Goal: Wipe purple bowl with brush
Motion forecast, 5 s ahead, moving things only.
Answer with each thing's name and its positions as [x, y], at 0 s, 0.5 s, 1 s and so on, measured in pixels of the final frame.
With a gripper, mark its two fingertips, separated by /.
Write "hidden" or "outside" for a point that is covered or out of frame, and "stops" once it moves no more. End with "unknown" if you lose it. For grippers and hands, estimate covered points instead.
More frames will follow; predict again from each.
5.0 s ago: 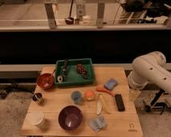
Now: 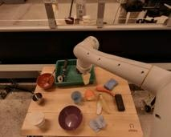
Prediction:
robot's right gripper: [86, 81]/[77, 66] [82, 80]/[73, 66] [78, 79]/[69, 65] [76, 79]/[67, 65] [73, 78]/[65, 65] [72, 79]/[64, 66] [72, 80]/[64, 67] [72, 81]/[65, 68] [70, 75]/[61, 63] [68, 71]/[57, 60] [68, 69]/[56, 60]

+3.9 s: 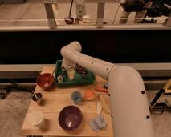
dish brush with dark handle: [63, 71] [63, 71] [63, 71] [63, 71] [63, 71] [63, 71] [63, 72] [63, 73] [63, 74] [63, 74] [63, 75]
robot's right gripper: [71, 77]/[62, 64] [68, 71]/[57, 60] [68, 69]/[56, 60] [68, 68]/[57, 60] [70, 70]/[59, 61] [72, 72]/[61, 64] [69, 70]/[64, 67] [67, 69]/[66, 68] stops

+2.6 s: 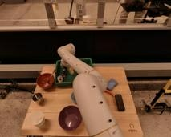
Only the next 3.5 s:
dish brush with dark handle: [63, 71] [63, 72] [63, 73] [63, 74] [63, 74] [63, 75] [63, 76] [63, 77]
green plastic tray: [75, 73] [74, 73] [74, 74] [73, 74] [73, 74] [73, 75] stops
robot's right gripper: [71, 72]/[62, 65] [68, 70]/[65, 68] stops

